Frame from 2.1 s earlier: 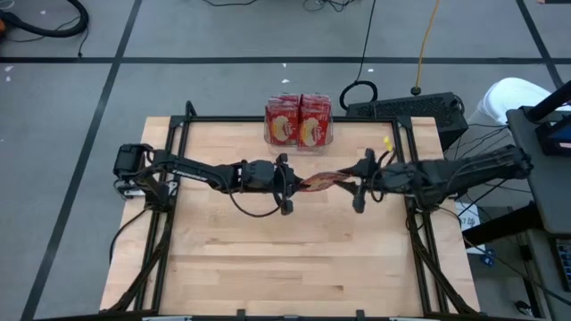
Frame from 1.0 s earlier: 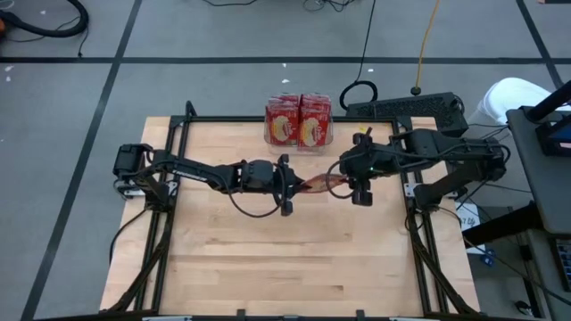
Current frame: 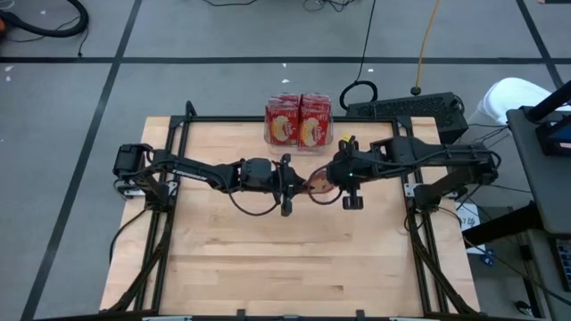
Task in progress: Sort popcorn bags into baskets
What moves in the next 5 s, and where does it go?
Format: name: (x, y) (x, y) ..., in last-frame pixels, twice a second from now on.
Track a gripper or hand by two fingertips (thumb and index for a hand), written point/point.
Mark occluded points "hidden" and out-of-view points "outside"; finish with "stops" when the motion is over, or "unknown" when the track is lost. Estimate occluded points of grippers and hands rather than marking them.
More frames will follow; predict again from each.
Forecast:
red popcorn bag: (321, 181) (321, 173) (318, 146) (313, 130) stops
operator's hand: outside outside outside outside outside outside (346, 318)/(352, 309) (344, 316)/(350, 303) (344, 314)/(350, 300) (344, 310)/(351, 289) (344, 315)/(358, 298)
robot's left gripper: (314, 187)/(314, 189) (310, 180)/(312, 192) (281, 169)/(287, 183) (281, 170)/(285, 180) (279, 177)/(282, 186) (278, 180)/(282, 189) stops
robot's right gripper: (333, 178)/(333, 174) (332, 174)/(331, 173) (331, 151)/(331, 150) (326, 117)/(326, 116) (321, 123)/(321, 122) (323, 130)/(323, 130) (322, 135)/(322, 134) (321, 127)/(321, 126) (318, 124)/(319, 123) (319, 120)/(320, 112) (319, 112)/(320, 102)

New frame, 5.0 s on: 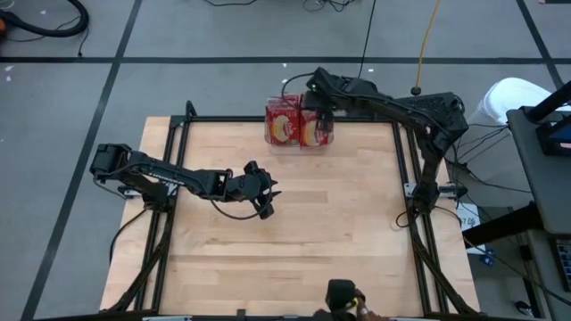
robot's left gripper: (278, 183)/(281, 192) (277, 177)/(281, 186) (276, 167)/(277, 170) (273, 160)/(273, 161) (270, 169)/(270, 170) (258, 176)/(258, 177) (248, 177)/(248, 177) stops
robot's right gripper: (319, 112)/(320, 102) (321, 129)/(323, 119) (326, 148)/(327, 141) (331, 165)/(331, 165) (336, 172)/(336, 172) (341, 177)/(341, 177) (342, 173)/(342, 173) (343, 187)/(343, 187) (347, 194)/(347, 194) (354, 197)/(354, 197) (361, 198)/(361, 198)

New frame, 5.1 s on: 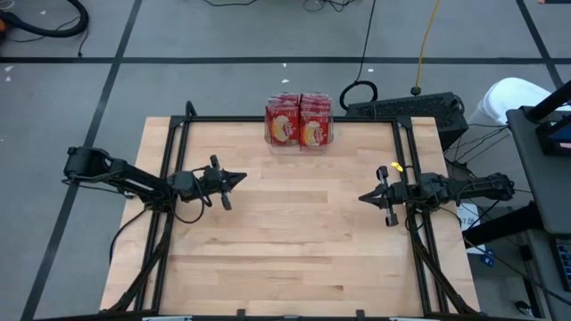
robot's left gripper: (247, 175)/(247, 176) (245, 175)/(245, 176) (241, 176)/(241, 176) (235, 184)/(235, 185) (228, 188)/(228, 189) (224, 187)/(224, 187) stops

